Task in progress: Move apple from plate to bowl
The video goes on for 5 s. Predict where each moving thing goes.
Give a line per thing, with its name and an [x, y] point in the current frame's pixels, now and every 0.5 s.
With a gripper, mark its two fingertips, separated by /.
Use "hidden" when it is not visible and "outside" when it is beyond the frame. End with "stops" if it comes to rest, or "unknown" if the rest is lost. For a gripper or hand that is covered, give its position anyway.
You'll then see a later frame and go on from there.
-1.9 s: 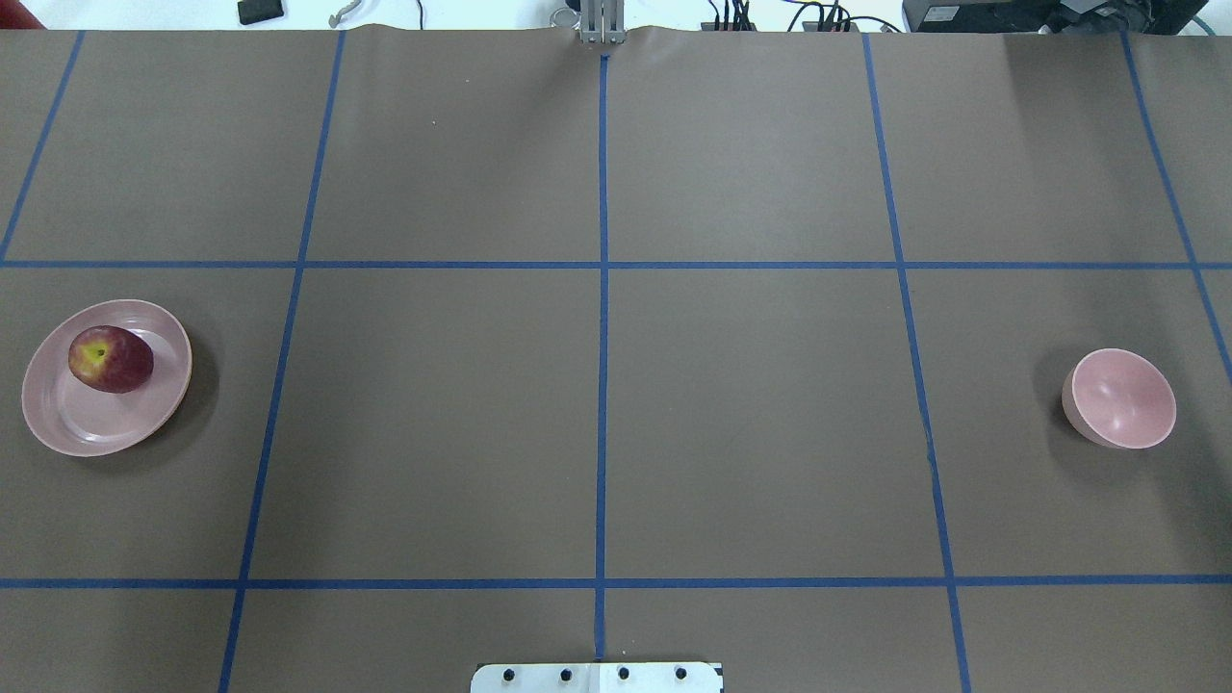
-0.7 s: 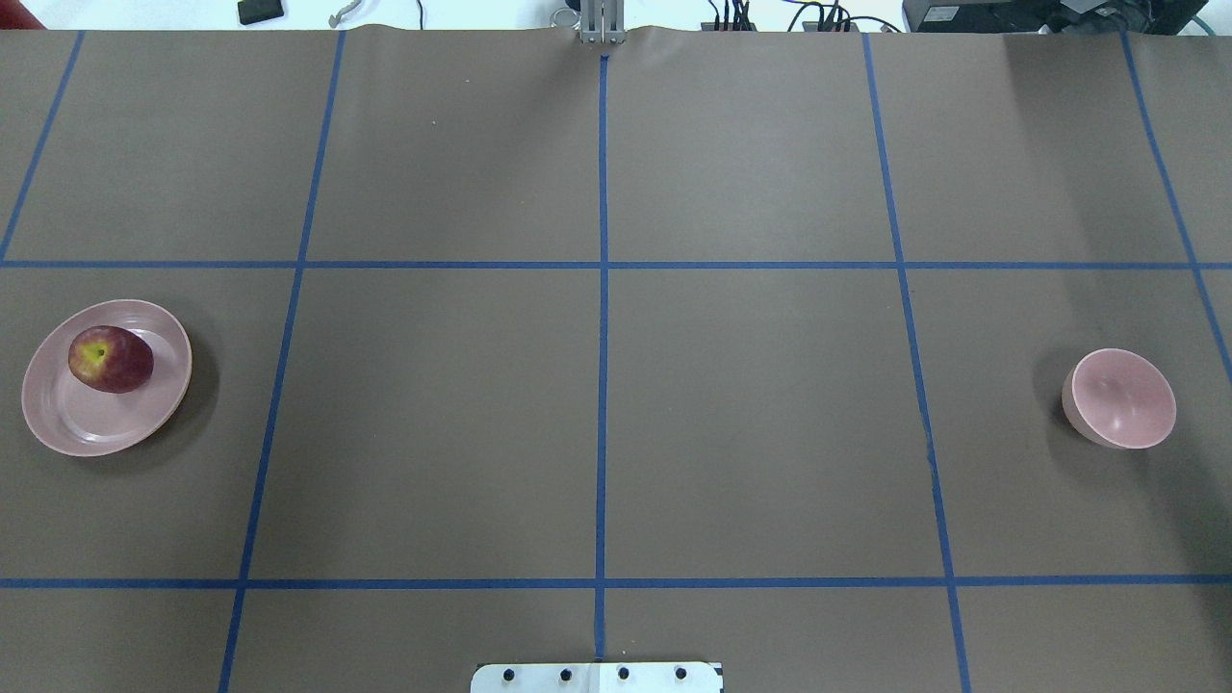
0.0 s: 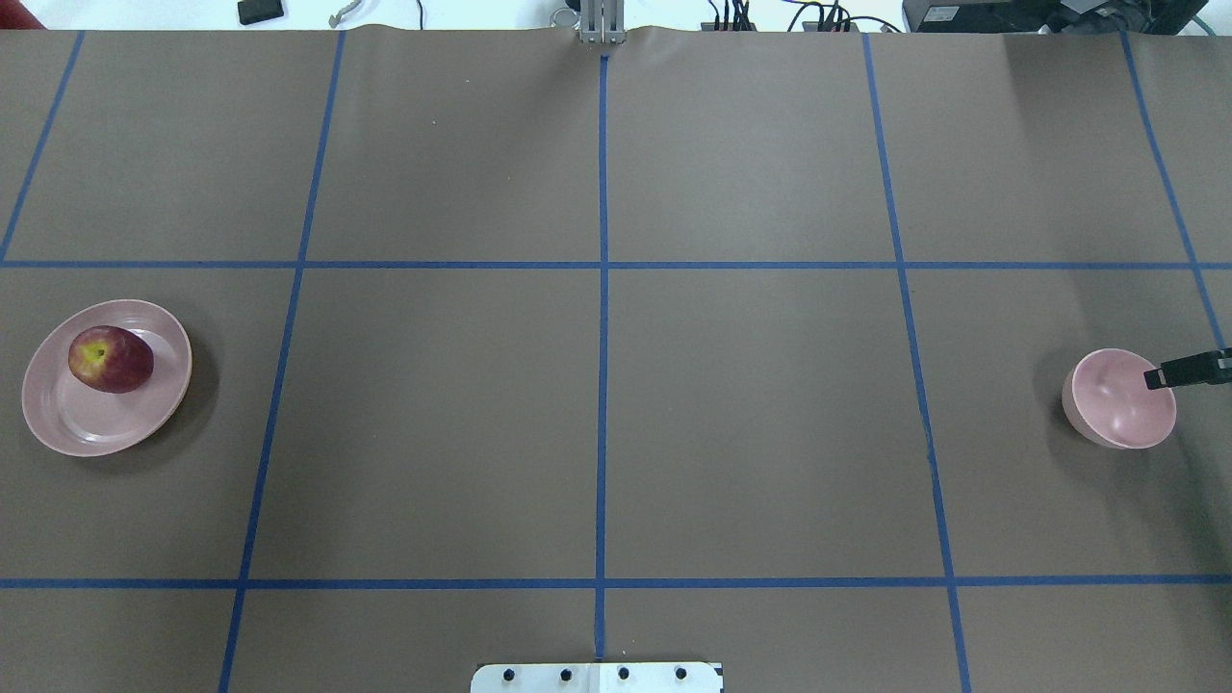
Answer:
small pink bowl: [1118, 398] [1118, 398] [1102, 390] [1021, 330] [804, 278] [664, 326] [620, 360] [615, 365] stops
right gripper: [1147, 381]/[1165, 373] [1151, 388]/[1167, 383] [1141, 383]/[1154, 380] [1059, 330]/[1073, 328] [846, 287]/[856, 284] [693, 318]/[711, 328] [636, 350]/[657, 361] [650, 297]/[668, 310] [664, 245]/[680, 258] [853, 144]/[859, 164] outside

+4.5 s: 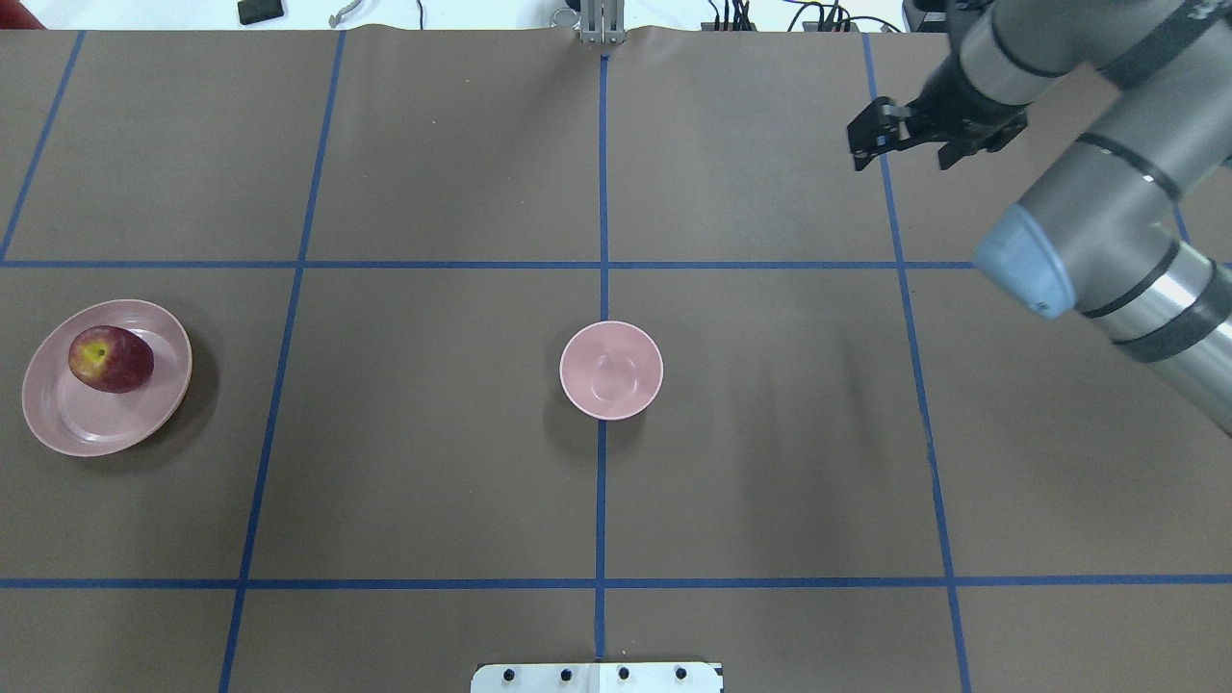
red apple: [110, 358] [110, 358] [110, 358] [110, 358] [112, 358] [116, 358] [126, 355] [272, 338] [418, 320] [557, 307] [603, 344]
left gripper: outside outside [21, 314]/[8, 295] [97, 346]/[86, 333] [133, 359]/[117, 347] [150, 362]/[127, 349] [168, 361]/[139, 348] [312, 340]/[269, 333] [455, 318]/[399, 318] [592, 301]/[523, 307] [636, 341]/[570, 344]

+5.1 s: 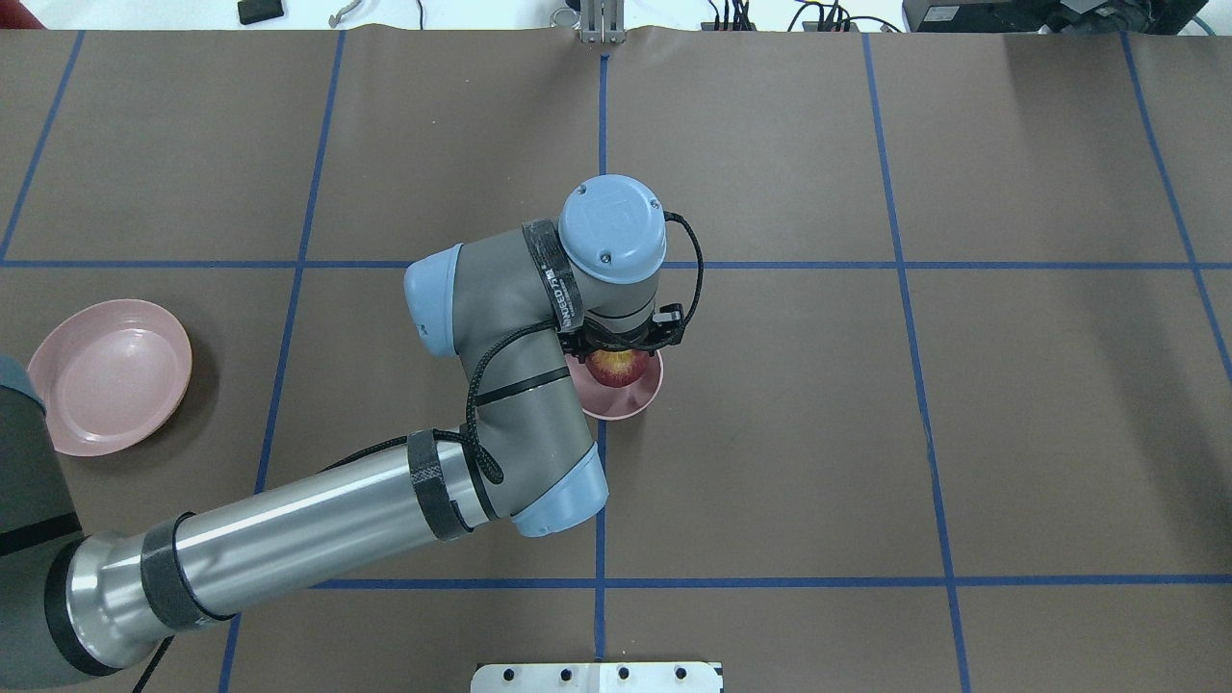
left gripper: [649, 352]/[583, 354] [648, 345]/[568, 350] [647, 338]/[553, 346] [499, 311]/[430, 312] [237, 268]/[222, 254] outside outside outside outside outside outside

